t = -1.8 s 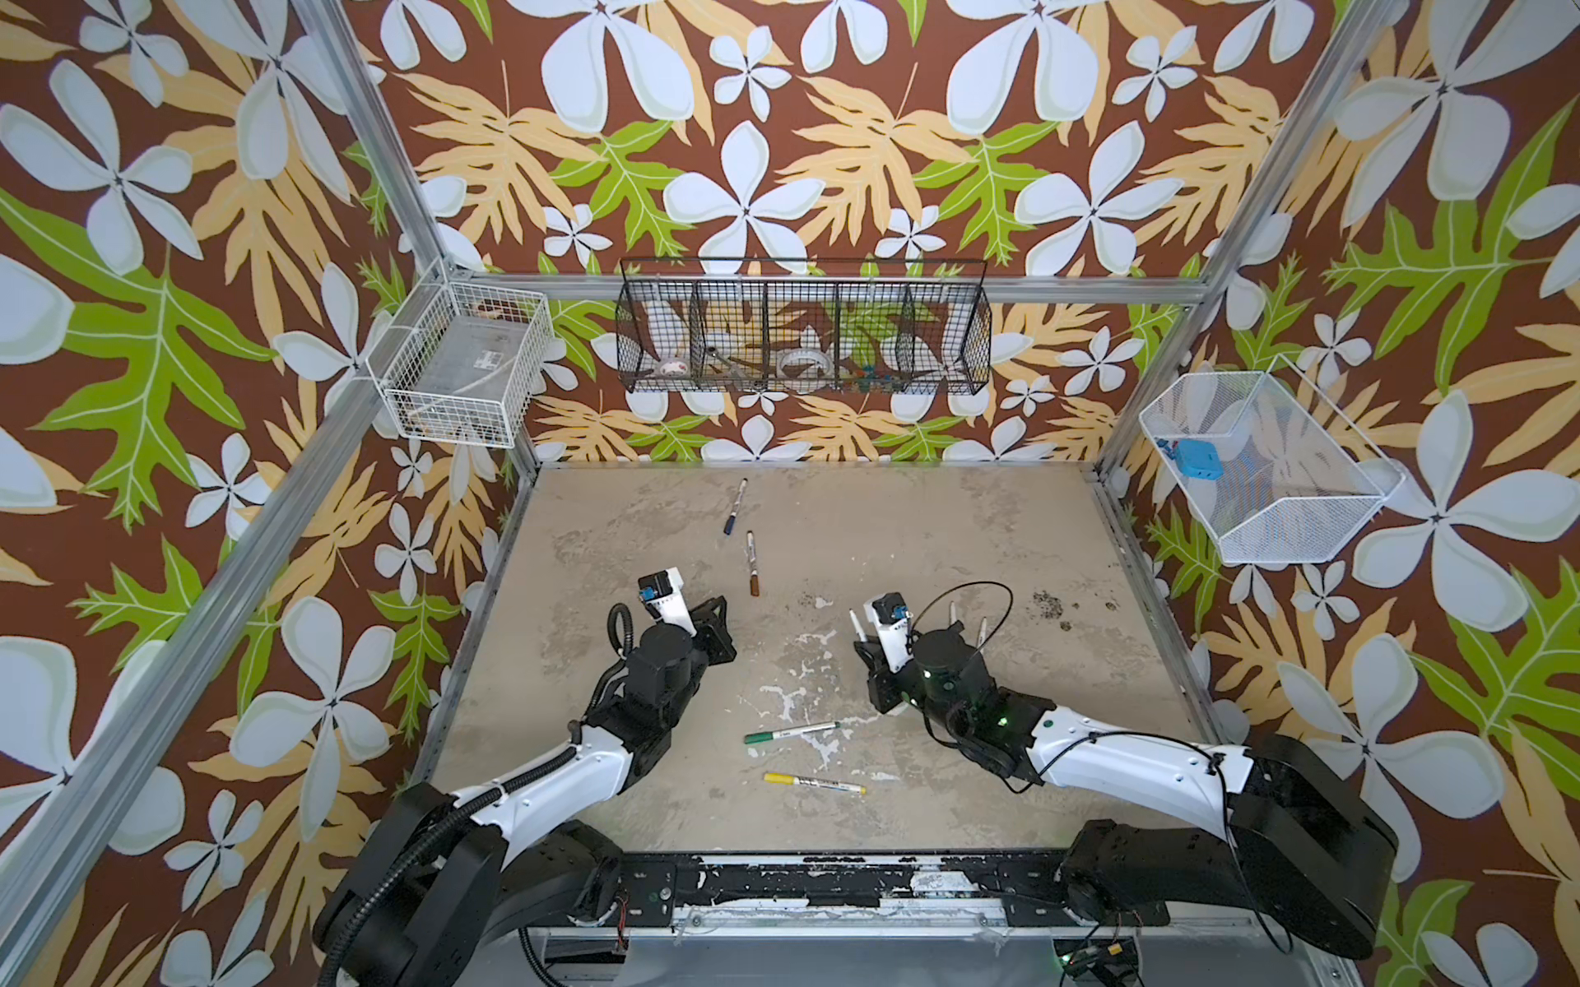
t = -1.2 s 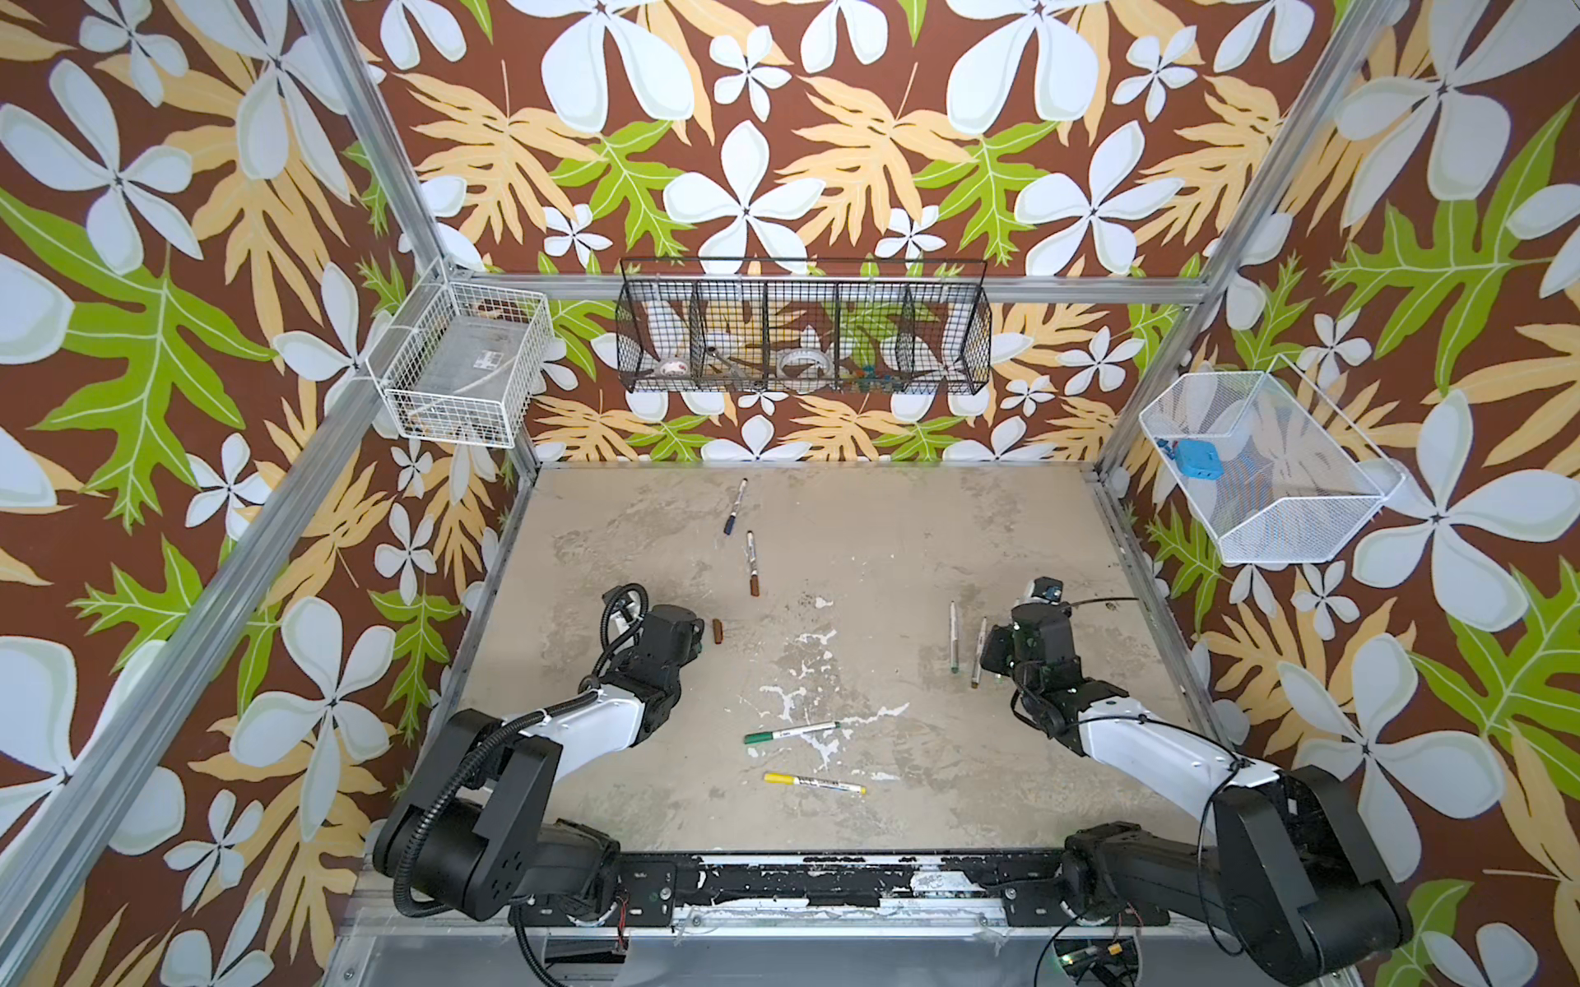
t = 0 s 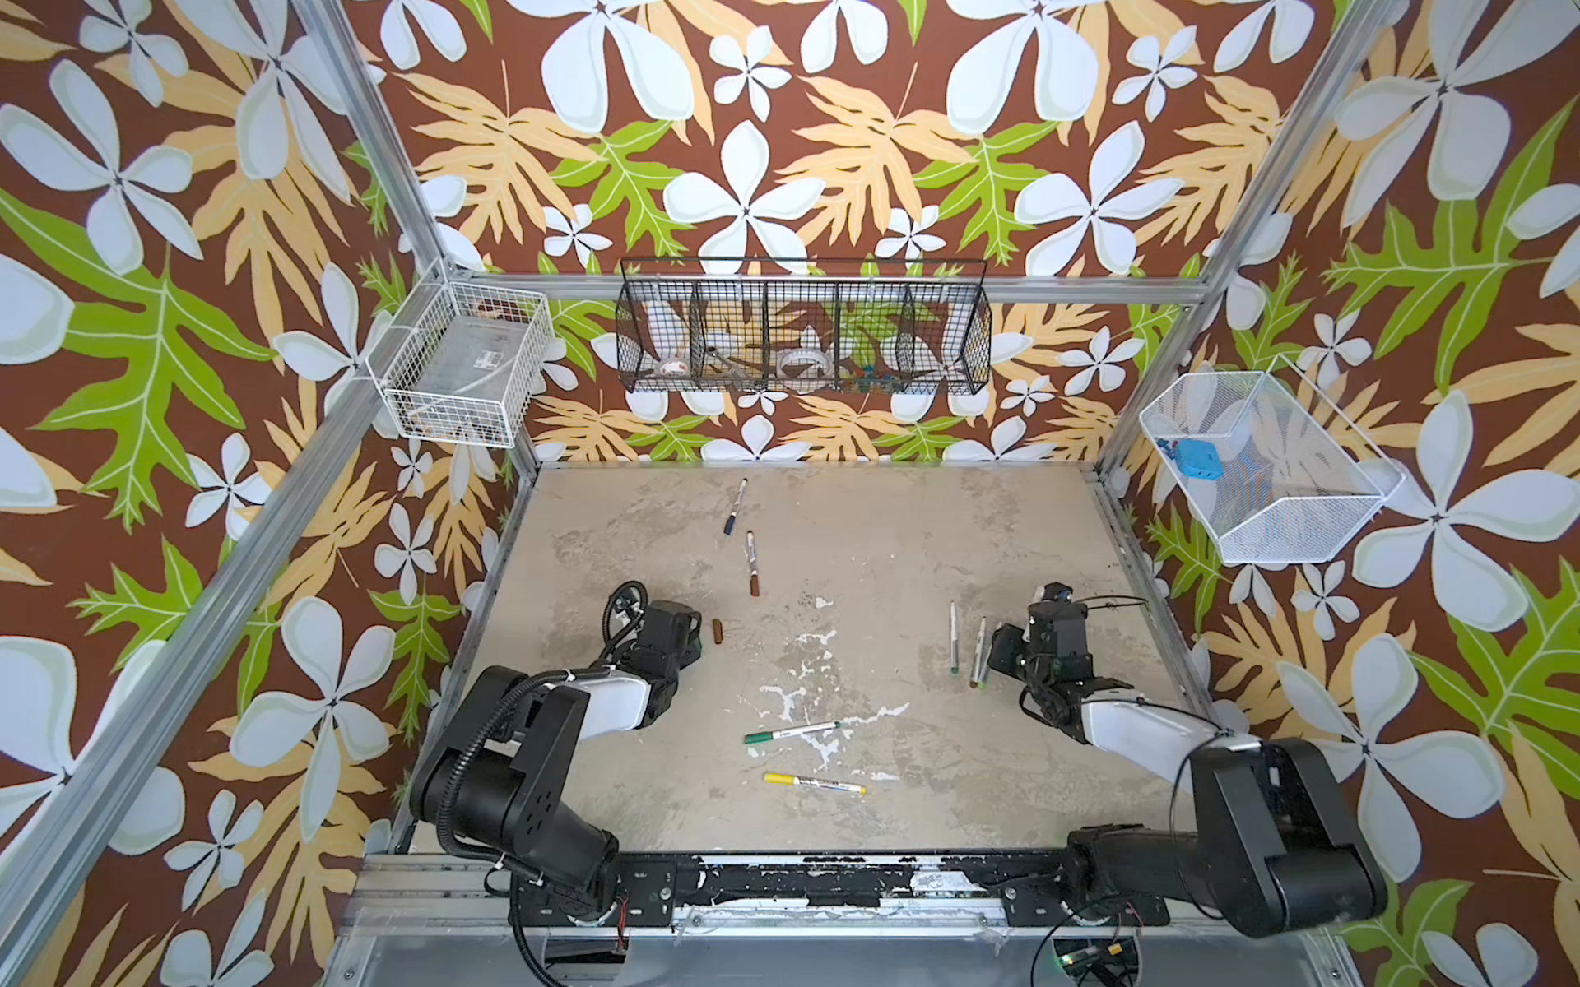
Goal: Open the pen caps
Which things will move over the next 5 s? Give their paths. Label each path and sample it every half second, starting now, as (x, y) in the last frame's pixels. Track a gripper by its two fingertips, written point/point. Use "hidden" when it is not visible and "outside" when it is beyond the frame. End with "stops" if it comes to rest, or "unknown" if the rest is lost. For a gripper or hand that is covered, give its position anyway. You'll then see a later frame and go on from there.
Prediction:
white pen with dark green tip: (800, 730) (800, 730) (800, 730) (800, 733) (800, 737) (800, 742) (845, 689) (886, 647) (880, 655) (859, 671) (848, 676)
dark green pen cap: (758, 738) (758, 738) (758, 738) (758, 740) (758, 742) (760, 739) (815, 670) (867, 615) (862, 622) (838, 641) (824, 649)
robot's left gripper: (655, 647)/(675, 634) (684, 630)/(717, 619) (749, 621)/(781, 621) (742, 647)/(775, 642) (731, 649)/(768, 650) (729, 654)/(766, 656) (752, 632)/(786, 630) (816, 619)/(845, 629) (821, 637)/(844, 664) (811, 639)/(835, 669) (806, 638)/(828, 660)
robot's right gripper: (994, 635)/(1016, 644) (918, 625)/(939, 619) (817, 695)/(830, 670) (808, 748)/(817, 713) (806, 756)/(812, 727) (803, 748)/(806, 733) (835, 703)/(835, 701) (899, 648)/(900, 647) (887, 662)/(887, 661) (862, 677)/(862, 676) (854, 684)/(854, 683)

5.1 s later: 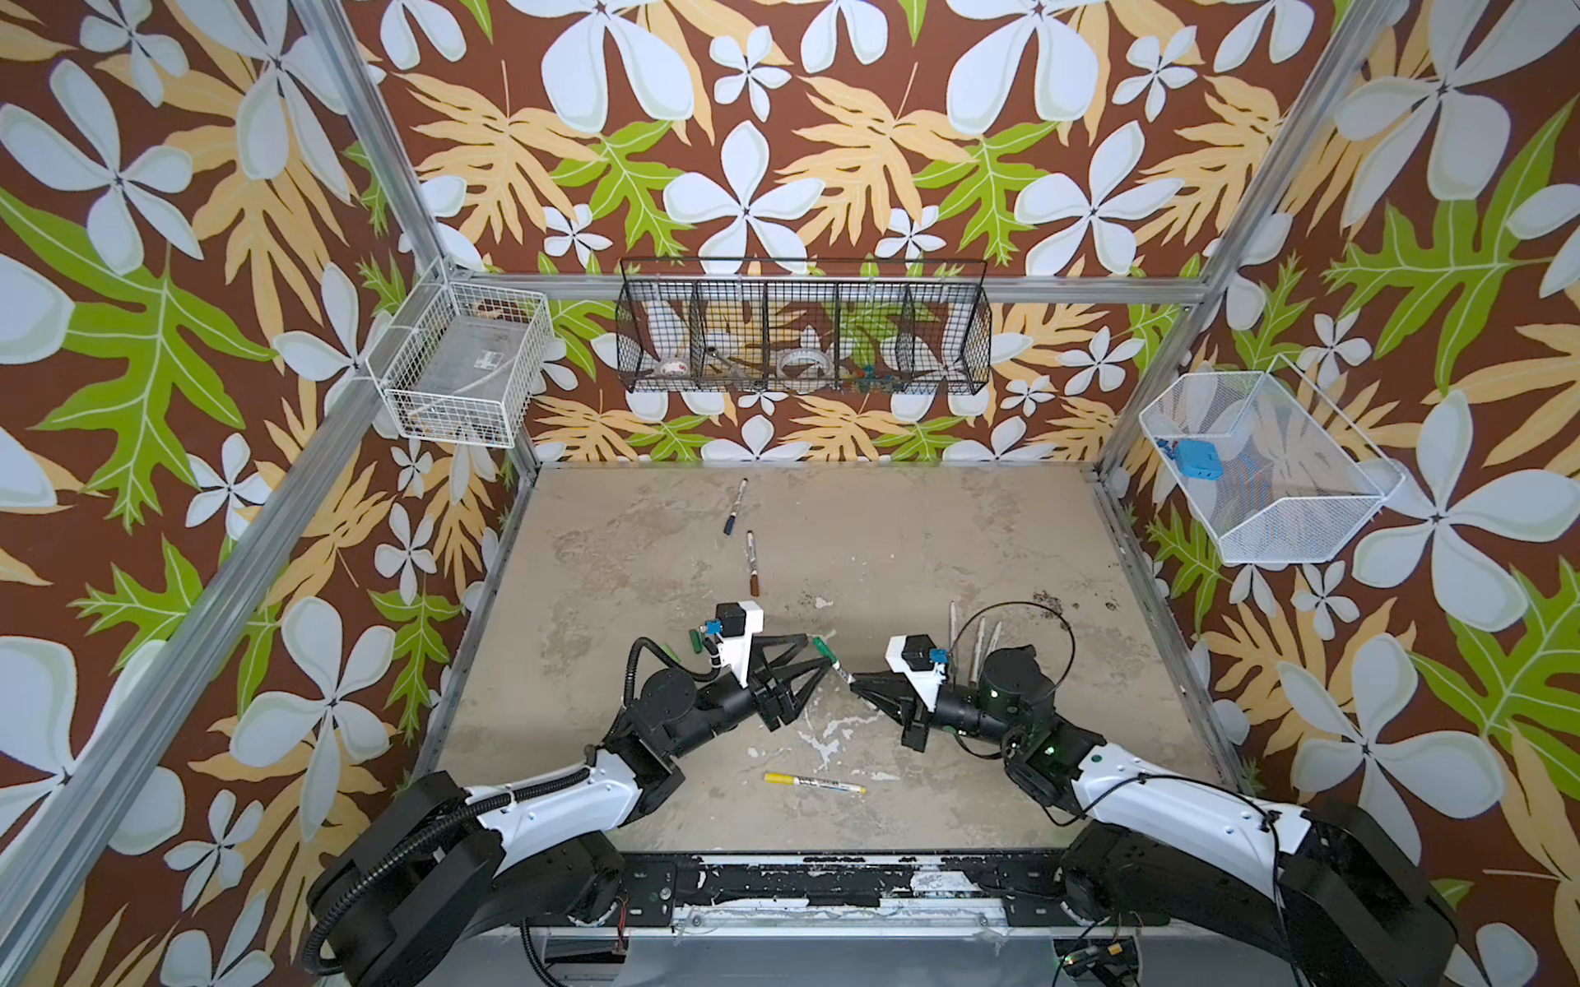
white pen with dark green tip: (847, 676) (840, 680) (837, 681) (835, 686) (839, 699) (839, 701) (837, 702) (827, 698) (820, 697) stops
robot's left gripper: (807, 639)/(828, 661) (816, 647)/(829, 663) (821, 654)/(823, 657) (824, 661)/(827, 666) (834, 673)/(837, 679) (836, 676)/(839, 682) (838, 678)/(841, 683) (828, 671)/(831, 676) (810, 663)/(814, 668) stops
robot's right gripper: (852, 685)/(852, 684) (843, 692)/(844, 691) (841, 694)/(842, 692) (841, 705)/(847, 683) (832, 713)/(837, 691) (828, 707)/(829, 705) (824, 711)/(824, 709) (814, 707)/(815, 704) (801, 703)/(802, 700) stops

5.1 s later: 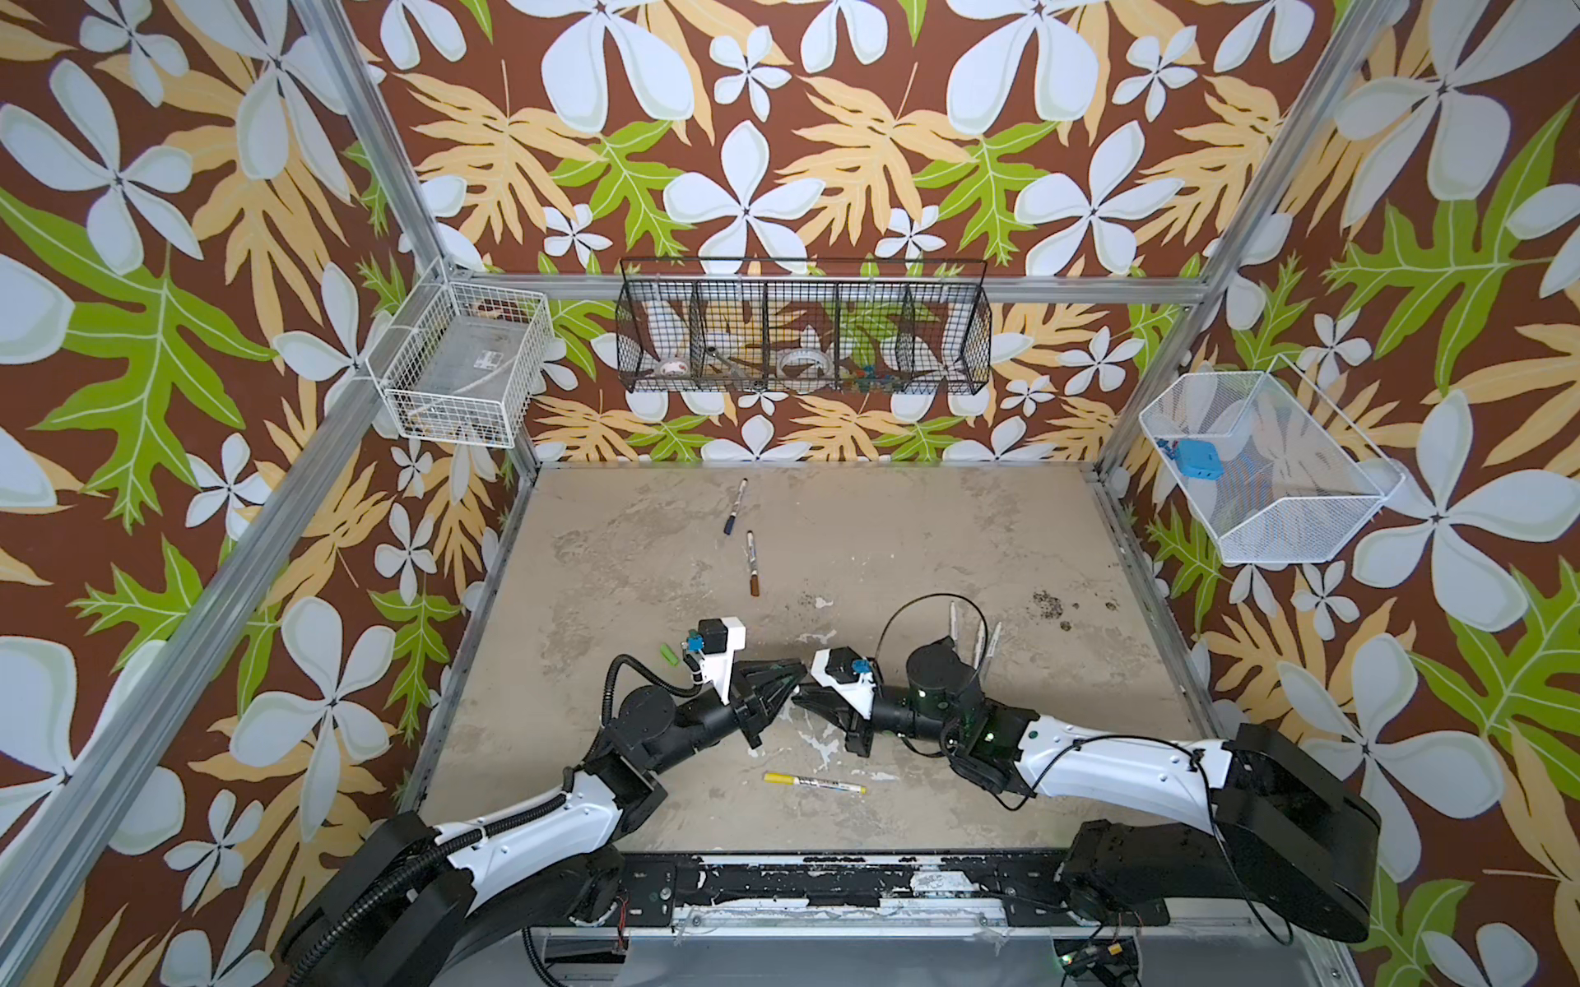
white pen with dark green tip: (812, 696) (815, 711) (838, 703) (891, 636) (928, 627) (930, 633) (927, 641) (920, 648) stops
robot's left gripper: (798, 661)/(801, 665) (785, 645)/(790, 649) (777, 629)/(781, 632) (729, 609)/(735, 608) (697, 625)/(703, 623) (691, 628)/(696, 626) (691, 633)/(697, 631) (686, 634)/(692, 631) stops
robot's right gripper: (797, 698)/(798, 696) (810, 715)/(811, 713) (828, 707)/(828, 705) (889, 636)/(891, 635) (923, 628)/(925, 627) (928, 635)/(930, 635) (926, 639)/(934, 639) stops

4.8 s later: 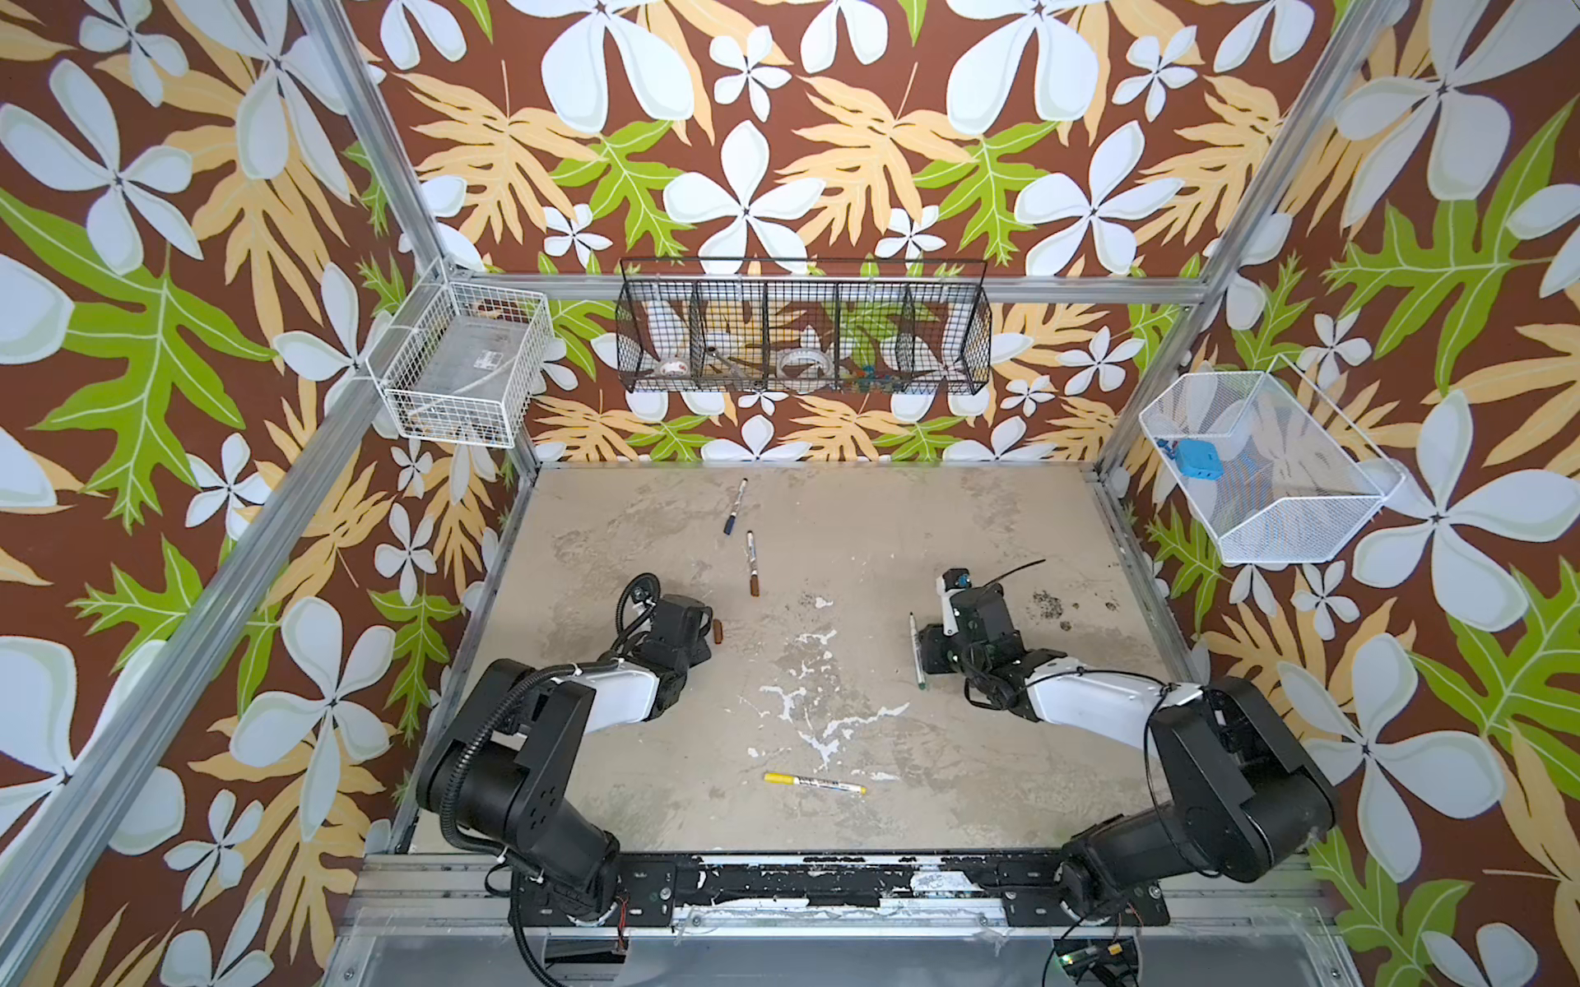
white pen with yellow tip: (822, 785) (822, 785) (822, 785) hidden hidden (822, 785) (858, 725) (892, 690) stops
yellow pen cap: (778, 777) (778, 777) (778, 777) (778, 777) (778, 777) (778, 777) (824, 710) (865, 660) stops
robot's left gripper: (672, 639)/(683, 634) (697, 618)/(718, 614) (755, 634)/(777, 634) (736, 648)/(764, 652) (745, 670)/(772, 676) (744, 671)/(774, 677) (762, 637)/(788, 637) (781, 603)/(801, 606) (772, 616)/(793, 630) (777, 603)/(801, 613) (799, 622)/(822, 628)
robot's right gripper: (921, 635)/(936, 635) (887, 636)/(906, 628) (832, 711)/(856, 679) (817, 808)/(833, 769) (810, 813)/(822, 779) (820, 793)/(825, 781) (847, 719)/(852, 714) (873, 633)/(877, 631) (877, 642)/(880, 640) (877, 643)/(903, 634) (875, 679)/(896, 670)

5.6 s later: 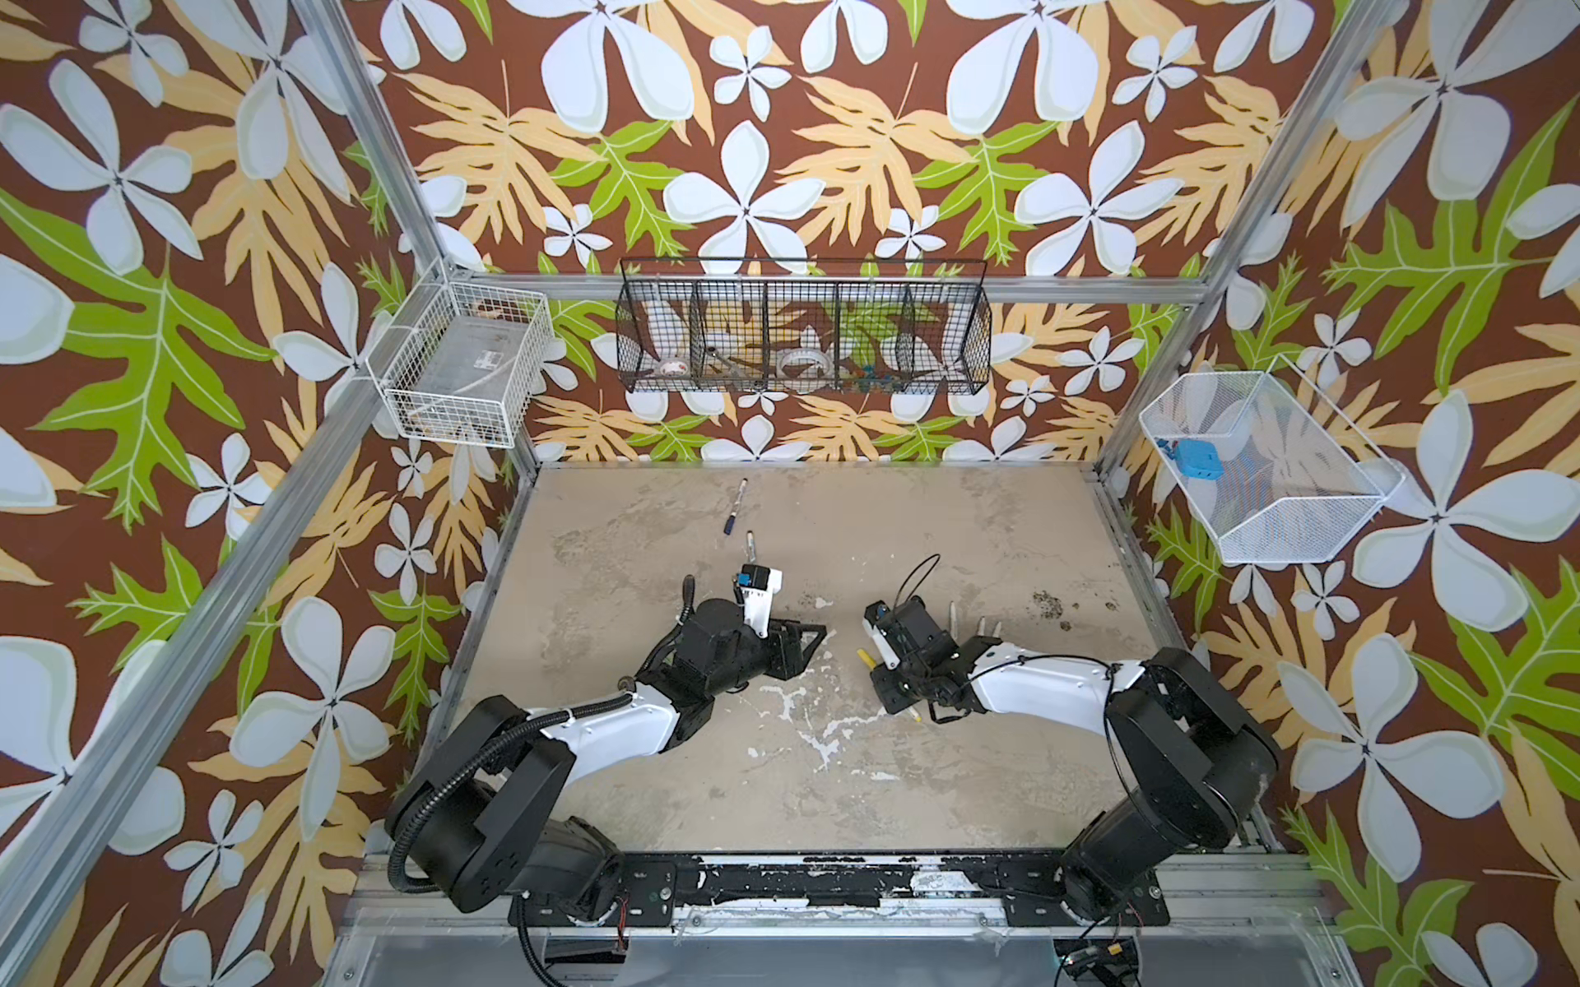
white pen with yellow tip: (894, 691) (891, 680) (889, 669) (875, 678) (862, 687) (853, 692) (850, 693) stops
yellow pen cap: (866, 659) (868, 648) (869, 637) (854, 643) (840, 650) (829, 655) (827, 658) stops
robot's left gripper: (802, 626)/(826, 631) (802, 633)/(826, 638) (795, 632)/(817, 641) (793, 626)/(811, 642) (822, 642)/(832, 662) (829, 646)/(837, 665) (833, 652)/(839, 665) (836, 656)/(839, 661) stops
robot's right gripper: (879, 684)/(892, 678) (885, 680)/(889, 677) (884, 664)/(885, 663) (868, 661)/(868, 660) (853, 676)/(855, 673) (845, 686)/(846, 682) (841, 691)/(843, 687) (839, 696)/(845, 679) (831, 703)/(836, 687) stops

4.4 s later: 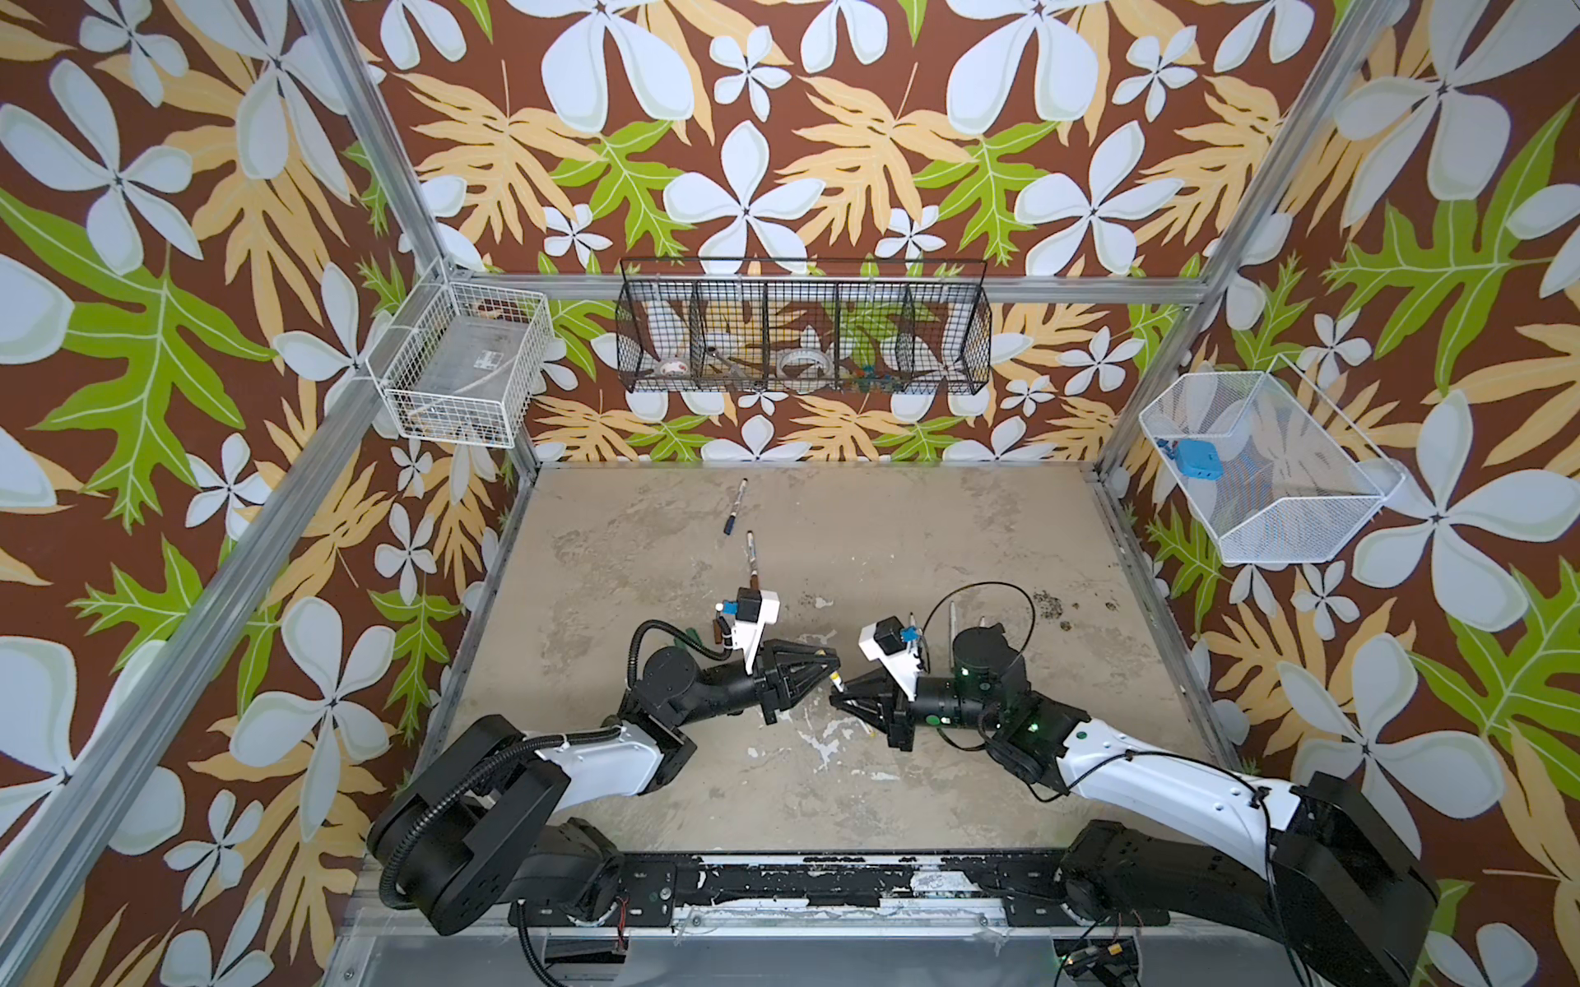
white pen with yellow tip: (849, 693) (840, 696) (822, 681) (835, 681) (871, 655) (927, 634) (987, 636) (1013, 651) (1010, 661) stops
yellow pen cap: (827, 659) (818, 661) (790, 642) (775, 633) (738, 613) (716, 602) hidden hidden hidden hidden hidden
robot's left gripper: (836, 656)/(838, 661) (828, 656)/(831, 661) (800, 637)/(802, 641) (784, 632)/(787, 636) (724, 604)/(730, 604) (707, 606)/(714, 603) (668, 622)/(675, 618) (648, 630)/(654, 626) (650, 633)/(657, 629) (652, 633)/(662, 627) (647, 633)/(673, 621)
robot's right gripper: (831, 700)/(832, 696) (829, 701)/(830, 698) (818, 691)/(820, 689) (820, 694)/(822, 692) (863, 660)/(865, 658) (925, 634)/(928, 634) (970, 638)/(973, 638) (1012, 652)/(1015, 653) (1004, 656)/(1007, 657) (998, 654)/(1011, 659) (995, 639)/(1021, 649)

